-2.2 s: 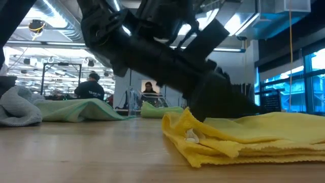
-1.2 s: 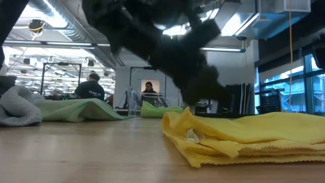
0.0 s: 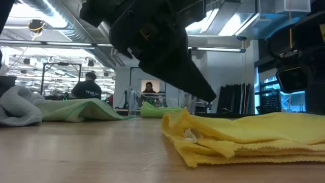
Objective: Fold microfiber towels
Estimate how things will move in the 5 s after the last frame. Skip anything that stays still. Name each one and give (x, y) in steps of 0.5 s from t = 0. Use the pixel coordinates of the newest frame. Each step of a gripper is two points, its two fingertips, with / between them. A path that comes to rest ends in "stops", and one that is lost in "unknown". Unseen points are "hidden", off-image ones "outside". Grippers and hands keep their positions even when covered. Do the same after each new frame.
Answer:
yellow microfiber towel: (251, 138) (244, 137) (249, 138) (255, 139) (265, 135) (279, 114) (262, 111) (254, 111) (244, 103) (243, 103) (240, 101)
robot's left gripper: (212, 99)/(213, 98) (217, 112)/(220, 112) (225, 115)/(228, 115) (225, 114)/(229, 115) (217, 88)/(223, 89) (221, 79)/(227, 79) (220, 80)/(226, 80) (218, 82)/(224, 83) (222, 80)/(228, 79) (225, 110)/(230, 110) (201, 122)/(205, 126)
robot's right gripper: (317, 118)/outside (277, 97)/(283, 125) (275, 109)/(277, 122) (273, 113)/(272, 115) (306, 135)/(306, 135) (283, 89)/(282, 89) (276, 107)/(276, 107) (246, 79)/(246, 79) (243, 73)/(243, 73) stops

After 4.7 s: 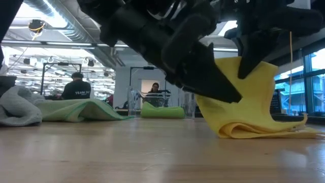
yellow microfiber towel: (243, 103) (239, 100) (240, 103) (245, 107) (241, 104) (235, 105) (228, 104) stops
robot's left gripper: (234, 101)/(239, 100) (206, 119)/(211, 122) (216, 113)/(221, 115) (203, 116)/(208, 120) (199, 112)/(205, 117) (200, 112)/(205, 117) (182, 74)/(185, 78) (180, 92)/(179, 90) (189, 67)/(186, 56) (200, 86)/(200, 70) (213, 92)/(214, 77)
robot's right gripper: (243, 74)/(243, 74) (246, 72)/(245, 72) (248, 82)/(248, 81) (243, 83)/(242, 83) (245, 78)/(244, 78) (237, 80)/(236, 80) (234, 80)/(234, 80) (238, 81)/(237, 80) (236, 80)/(235, 80) stops

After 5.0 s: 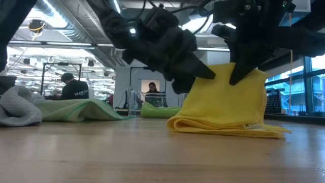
yellow microfiber towel: (227, 104) (227, 104) (227, 104) (223, 110) (218, 113) (217, 115) (216, 116) (215, 117) (212, 115) (209, 109) (206, 104)
robot's left gripper: (213, 92)/(214, 77) (214, 95)/(216, 82) (220, 84)/(220, 79) (214, 97)/(214, 97) (209, 102)/(209, 102) (206, 106)/(206, 106) (205, 106)/(205, 106) (198, 108)/(198, 108) (196, 113)/(196, 113) (196, 89)/(196, 89) (206, 78)/(206, 78)
robot's right gripper: (234, 80)/(233, 80) (236, 81)/(235, 80) (235, 80)/(234, 80) (236, 80)/(232, 78) (244, 77)/(236, 74) (228, 85)/(222, 83) (242, 121)/(236, 118) (245, 131)/(240, 128) (246, 131)/(240, 128) (246, 132)/(240, 129) (244, 127)/(238, 124)

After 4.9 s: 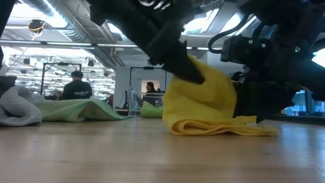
yellow microfiber towel: (206, 104) (208, 104) (207, 104) (204, 104) (204, 106) (204, 109) (205, 111) (206, 112) (207, 114) (208, 114) (210, 113)
robot's left gripper: (202, 82)/(202, 82) (203, 82)/(203, 82) (198, 84)/(198, 84) (198, 84)/(198, 84) (203, 82)/(203, 82) (200, 86)/(201, 86) (202, 86)/(202, 86) (200, 88)/(200, 88) (201, 93)/(201, 93) (198, 104)/(198, 104) (200, 99)/(200, 99)
robot's right gripper: (244, 130)/(239, 127) (217, 90)/(213, 88) (213, 92)/(213, 92) (200, 92)/(200, 92) (188, 113)/(188, 113) (189, 115)/(189, 115) (179, 103)/(179, 103) (179, 107)/(179, 107) (202, 42)/(203, 42) (218, 41)/(218, 41) (245, 86)/(245, 86)

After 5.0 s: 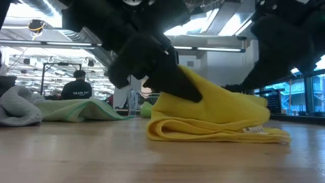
yellow microfiber towel: (210, 113) (216, 115) (206, 121) (195, 127) (184, 134) (174, 140) (167, 142) (160, 144) (150, 143) (151, 140) (154, 139)
robot's left gripper: (200, 99)/(200, 99) (196, 96)/(196, 96) (185, 87)/(180, 93) (150, 119)/(136, 133) (132, 144)/(116, 160) (136, 148)/(121, 163) (136, 148)/(120, 163) (117, 86)/(107, 96) (115, 63)/(108, 69) (105, 72)/(93, 78) (92, 104)/(74, 110)
robot's right gripper: (245, 86)/(245, 86) (251, 95)/(252, 95) (258, 106)/(259, 106) (261, 107)/(261, 107) (253, 83)/(253, 83) (186, 58)/(186, 59) outside outside outside (163, 170)/(163, 169) (172, 177)/(171, 175)

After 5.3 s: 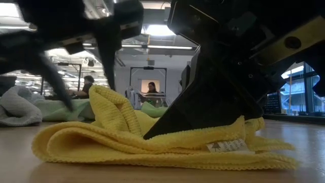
yellow microfiber towel: (155, 139) (155, 139) (157, 137) (159, 137) (161, 133) (164, 122) (176, 75) (181, 49) (177, 57) (167, 78) (169, 92)
robot's left gripper: (111, 97)/(73, 111) (127, 128)/(66, 158) (159, 129)/(94, 177) (137, 138)/(87, 175) (109, 162)/(106, 163) (124, 149)/(124, 150) (168, 57)/(168, 57) (178, 27)/(178, 27) (166, 48)/(166, 48) (162, 73)/(162, 73) (167, 81)/(167, 81)
robot's right gripper: (171, 177)/(170, 175) (170, 175)/(169, 174) (168, 174)/(168, 172) (168, 173)/(168, 172) (164, 169)/(164, 167) (185, 80)/(184, 81) outside outside (261, 24)/(261, 25) (255, 27)/(255, 27) (251, 30)/(251, 30)

